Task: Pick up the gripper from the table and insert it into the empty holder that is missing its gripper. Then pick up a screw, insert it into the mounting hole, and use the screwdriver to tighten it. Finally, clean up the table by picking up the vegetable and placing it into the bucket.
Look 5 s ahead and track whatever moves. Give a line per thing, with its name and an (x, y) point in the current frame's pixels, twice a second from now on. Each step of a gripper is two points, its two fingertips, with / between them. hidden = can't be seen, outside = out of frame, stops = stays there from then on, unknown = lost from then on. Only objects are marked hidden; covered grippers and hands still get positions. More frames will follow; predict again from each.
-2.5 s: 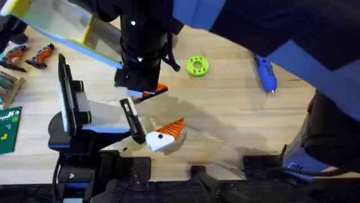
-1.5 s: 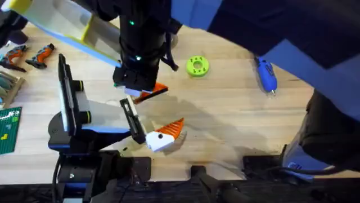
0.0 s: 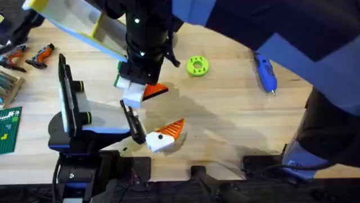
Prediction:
small black screw: hidden (140, 90) (140, 90) (140, 90) (141, 92) (144, 100) (147, 105) stops
left gripper: (168, 89)/(184, 118) (168, 89)/(184, 118) (168, 89)/(184, 118) (168, 89)/(184, 118) (169, 91)/(183, 116) (173, 97)/(179, 109) (175, 101)/(176, 103) stops
right gripper: (134, 96)/(148, 94) (143, 78)/(166, 68) (175, 57)/(203, 43) (214, 50)/(246, 38) (219, 48)/(251, 40) (218, 48)/(251, 41) (230, 51)/(260, 49) (248, 57)/(274, 58) (255, 60)/(280, 60) (252, 62)/(276, 61) (249, 63)/(273, 61)

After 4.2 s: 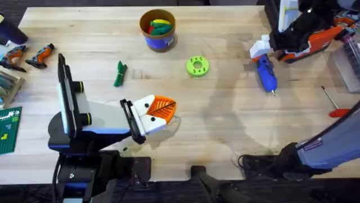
blue electric screwdriver: (264, 68) (264, 68) (264, 68) (264, 68) (265, 66) (270, 33) hidden (238, 0) (241, 0) stops
right gripper: (253, 61)/(277, 60) (251, 62)/(275, 61) (251, 63)/(273, 62) (254, 63)/(271, 62) (256, 60)/(271, 60) (261, 23)/(276, 24) outside outside outside outside outside

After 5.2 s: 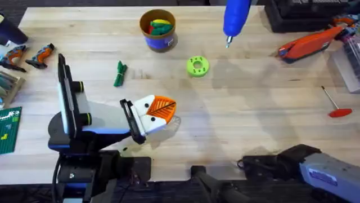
blue electric screwdriver: (240, 0) (213, 6) (179, 15) (149, 30) (136, 38) (131, 41) (126, 43) (124, 47) (123, 51) stops
right gripper: outside outside (149, 2)/(157, 0) (133, 17)/(141, 9) (120, 32)/(127, 19) (117, 40)/(124, 26) (114, 48)/(120, 34) (112, 55)/(118, 39) (113, 62)/(118, 44) stops

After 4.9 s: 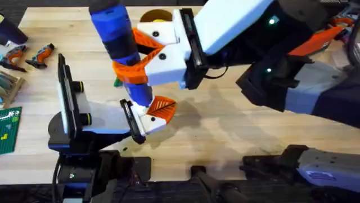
blue electric screwdriver: (123, 51) (121, 54) (121, 55) (121, 55) (122, 51) (123, 45) (123, 39) (124, 36) (125, 36) (122, 33) (109, 29)
left gripper: (175, 101)/(176, 103) (175, 101)/(176, 103) (175, 101)/(176, 103) (175, 101)/(176, 103) (174, 99)/(178, 107) (172, 95)/(181, 112) (170, 91)/(183, 118) (169, 90)/(184, 121) (169, 90)/(184, 121) (169, 88)/(184, 119) (167, 83)/(184, 117)
right gripper: (112, 62)/(118, 45) (111, 65)/(116, 47) (111, 65)/(116, 48) (111, 66)/(116, 48) (112, 56)/(123, 38) (114, 40)/(133, 22) (115, 24)/(143, 6) (97, 31)/(128, 0) (100, 20)/(114, 2) (95, 16)/(107, 1) (73, 14)/(88, 0)

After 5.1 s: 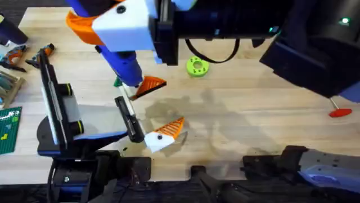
blue electric screwdriver: (106, 29) (107, 31) (100, 23) (118, 17) (170, 27) (236, 43) (249, 63) stops
small black screw: (137, 86) hidden (140, 89) (140, 89) (140, 89) (140, 89) (140, 89) (140, 89) (123, 83) hidden hidden
left gripper: (166, 82)/(184, 117) (170, 86)/(186, 122) (168, 88)/(184, 120) (168, 89)/(184, 120) (168, 89)/(184, 120) (168, 89)/(184, 120) (168, 89)/(184, 120) (168, 89)/(184, 120) (149, 77)/(172, 97) (138, 70)/(155, 84) (130, 63)/(137, 74)
right gripper: (69, 13)/(84, 0) (79, 32)/(93, 9) (62, 14)/(79, 2) (85, 2)/(103, 0) (150, 0)/(163, 0) (219, 41)/(231, 25) (235, 67)/(237, 56) (232, 69)/(238, 50) (230, 31)/(258, 18) (229, 22)/(263, 11) (229, 22)/(262, 11)

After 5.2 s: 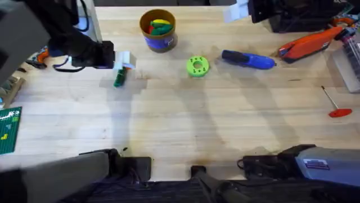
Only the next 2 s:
green toy vegetable: (120, 75) (118, 71) (116, 68) (127, 52) (146, 26)
left gripper: (127, 61)/(130, 70) (119, 62)/(127, 69) (112, 62)/(123, 67) (121, 47)/(133, 51) (141, 22)/(151, 24)

